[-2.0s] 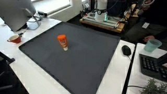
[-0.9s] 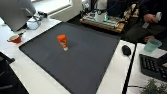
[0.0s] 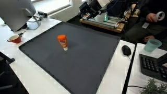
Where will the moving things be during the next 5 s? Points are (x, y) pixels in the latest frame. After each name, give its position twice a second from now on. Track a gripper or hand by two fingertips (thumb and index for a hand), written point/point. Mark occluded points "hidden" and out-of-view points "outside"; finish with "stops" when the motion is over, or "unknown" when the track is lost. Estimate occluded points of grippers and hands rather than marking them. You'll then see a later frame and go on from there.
hand on the left: (156, 16)/(156, 21) (150, 12)/(148, 18) (153, 19)/(153, 24) (153, 19)/(152, 24) (149, 16)/(148, 22) (143, 16)/(143, 22) (146, 15)/(146, 20) (147, 14)/(148, 19) (144, 17)/(144, 22) (145, 18)/(144, 23) (145, 18)/(145, 23)
gripper: (79, 15)/(86, 19) (79, 16)/(87, 20) (83, 24)/(87, 24) (84, 33)/(87, 29) (84, 37)/(85, 32) (78, 42)/(79, 35) (76, 43)/(76, 36) (77, 45)/(76, 37) (73, 46)/(73, 39) (72, 49)/(72, 42) (69, 50)/(70, 43)

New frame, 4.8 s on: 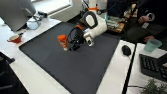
orange bottle with white cap: (63, 42) (63, 42) (63, 42) (63, 42) (63, 42) (63, 42) (62, 42) (63, 41) (63, 40) (63, 37) (63, 35)
hand on the left: (146, 17)/(145, 22) (144, 20)/(144, 25) (143, 21)/(143, 26) (142, 22)/(142, 27) (143, 23)/(142, 27) (143, 23)/(142, 27) (143, 21)/(143, 26) (145, 16)/(144, 21) (146, 13)/(145, 18) (147, 12)/(146, 17) (148, 11)/(147, 17)
gripper: (70, 50)/(70, 43) (69, 49)/(70, 43) (67, 50)/(68, 43) (66, 51)/(67, 44) (65, 51)/(66, 45) (65, 51)/(65, 47) (64, 51)/(65, 47) (64, 50)/(65, 47) (66, 48)/(66, 44) (66, 46)/(67, 42) (66, 44)/(67, 41)

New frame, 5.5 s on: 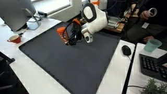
orange bottle with white cap: (63, 35) (63, 35) (63, 35) (62, 38) (62, 40) (61, 42) stops
hand on the left: (148, 12)/(147, 18) (147, 13)/(146, 18) (145, 17)/(144, 21) (145, 20)/(144, 24) (144, 21)/(143, 25) (143, 21)/(142, 26) (143, 21)/(143, 26) (149, 14)/(149, 19) outside outside (159, 5)/(162, 9)
gripper: (66, 44)/(67, 41) (66, 44)/(67, 41) (66, 45)/(67, 41) (65, 47)/(66, 43) (65, 49)/(65, 46) (64, 50)/(65, 47) (64, 51)/(65, 47) (65, 53)/(67, 45) (76, 52)/(74, 44) (92, 43)/(88, 38) (99, 27)/(95, 27)

